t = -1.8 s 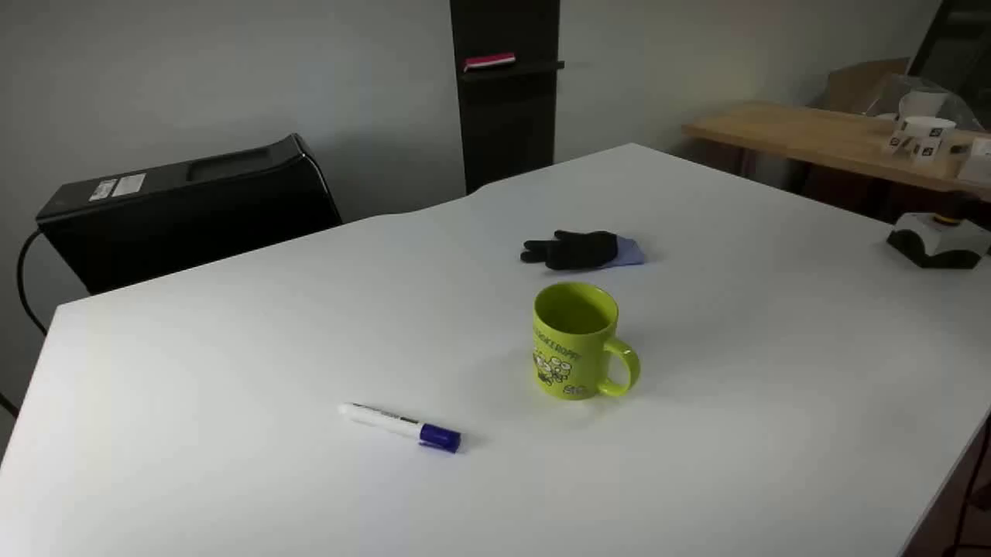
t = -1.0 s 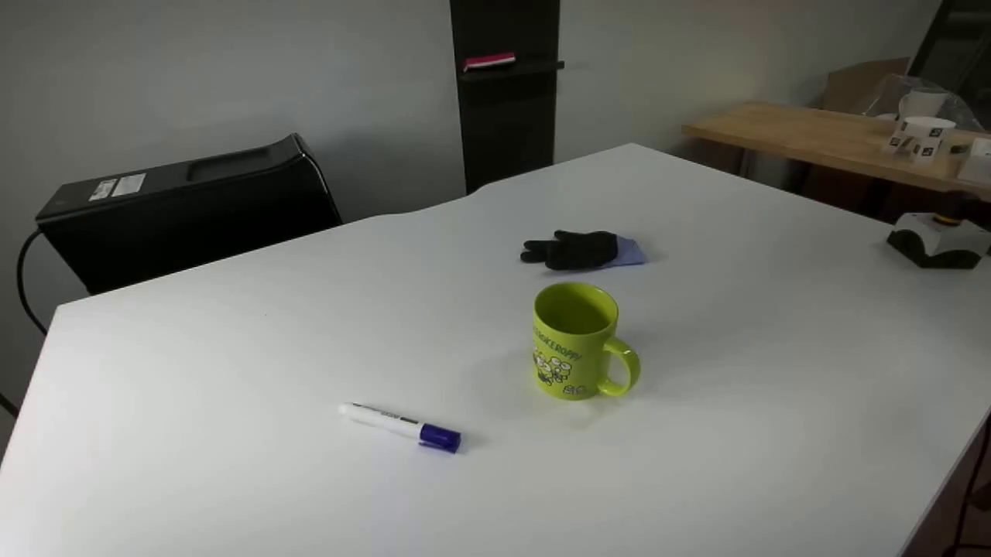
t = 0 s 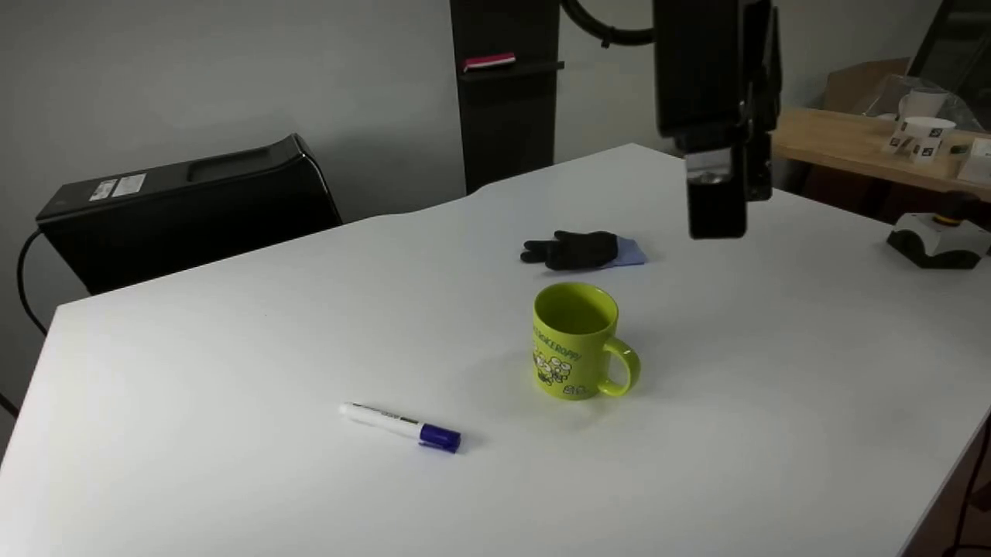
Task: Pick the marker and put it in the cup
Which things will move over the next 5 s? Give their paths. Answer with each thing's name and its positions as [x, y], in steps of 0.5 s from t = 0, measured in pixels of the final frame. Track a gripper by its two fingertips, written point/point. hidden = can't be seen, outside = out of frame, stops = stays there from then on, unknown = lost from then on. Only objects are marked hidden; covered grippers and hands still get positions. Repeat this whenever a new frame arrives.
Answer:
gripper: [746, 202]/[717, 236] [644, 254]/[597, 295] [608, 254]/[562, 298] [608, 256]/[561, 300] [608, 256]/[561, 300] [596, 274]/[560, 325] [512, 338]/[470, 403] [472, 431]/[427, 518] [453, 433]/[409, 520] [438, 400]/[395, 481] [433, 398]/[389, 476]

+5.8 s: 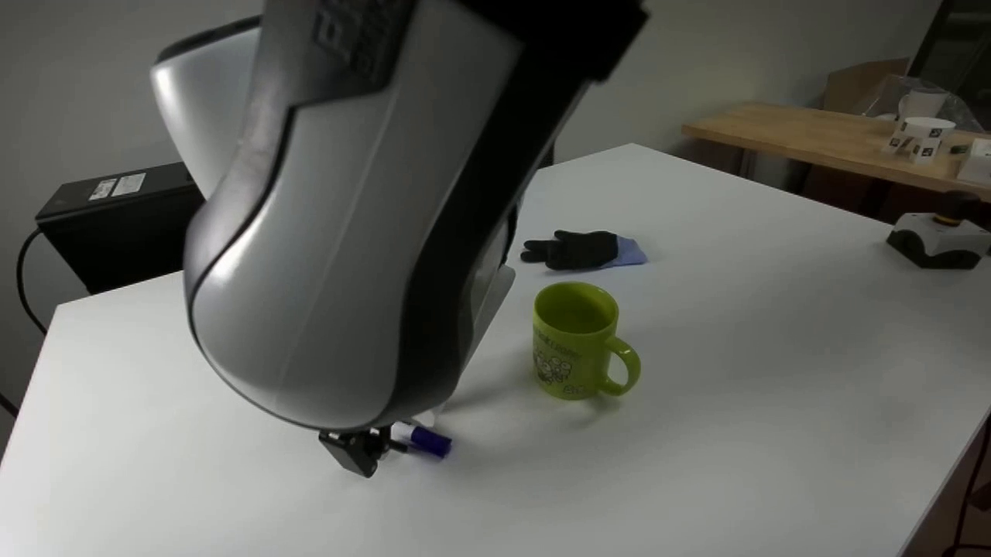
white marker with blue cap: [392, 425] [398, 415] [408, 389] [416, 357] [421, 357] [419, 365] [416, 374] [414, 356] [412, 312] [425, 289] [466, 285]
gripper: [422, 413]/[397, 455] [415, 419]/[404, 437] [433, 389]/[422, 406] [446, 363]/[434, 379] [452, 366]/[440, 381] [451, 370]/[439, 385] [445, 386]/[433, 402] [438, 353]/[425, 368] [429, 299]/[416, 312] [454, 298]/[441, 311] [485, 291]/[472, 305]

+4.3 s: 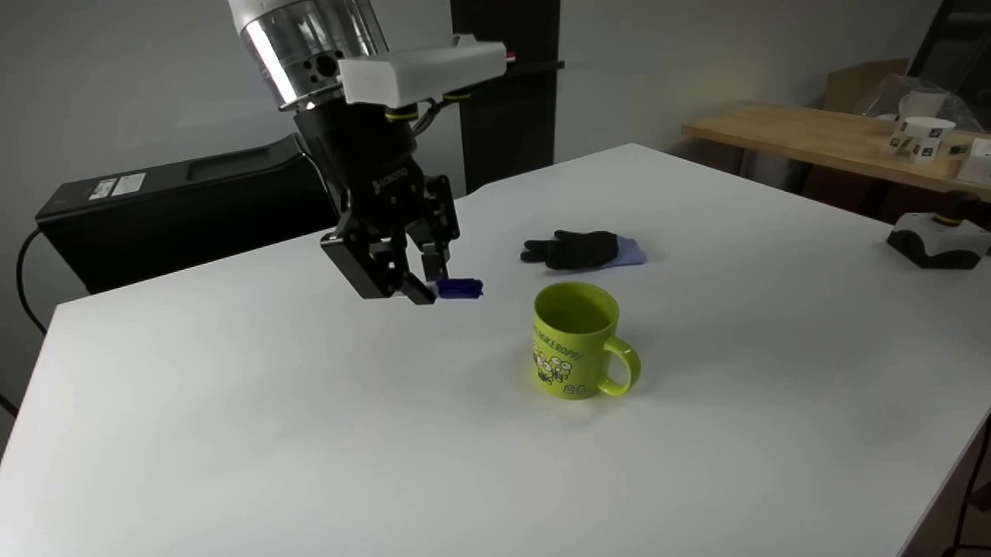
white marker with blue cap: [410, 289] [444, 288] [493, 285] [545, 292] [592, 296] [639, 299] [662, 303] [648, 305] [629, 311] [612, 320] [598, 330]
gripper: [441, 298]/[428, 312] [470, 296]/[457, 309] [504, 291]/[492, 305] [568, 300]/[556, 316] [656, 305]/[646, 320] [685, 311]/[676, 324] [675, 308]/[666, 321] [664, 314]/[655, 326] [639, 316]/[628, 327] [623, 334]/[610, 344] [618, 339]/[604, 347]

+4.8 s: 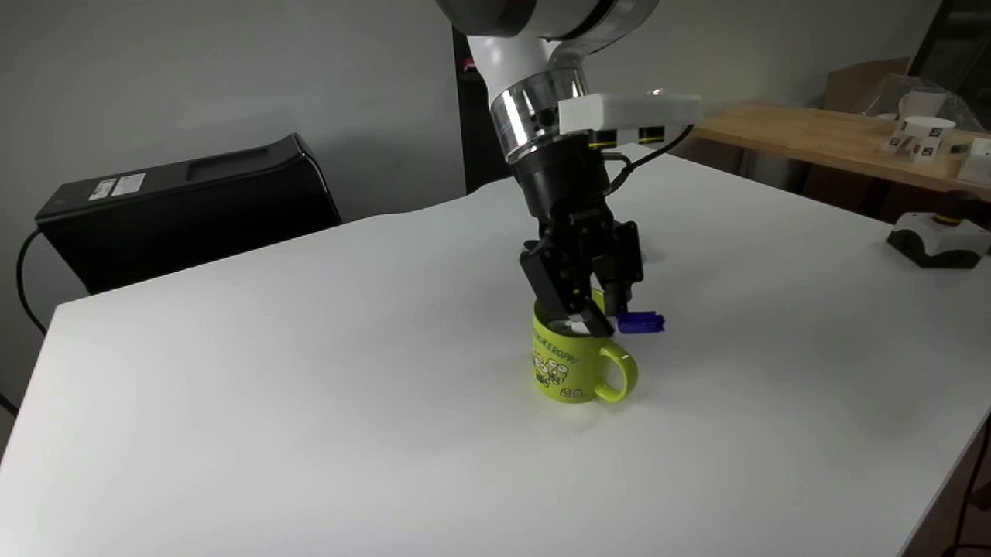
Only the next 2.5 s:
white marker with blue cap: [605, 325] [586, 338] [568, 348] [561, 340] stops
gripper: [620, 337]/[606, 346] [620, 338]/[599, 350] [627, 328]/[575, 356] [606, 304]/[550, 340] [589, 263]/[535, 299] [575, 234]/[520, 272]

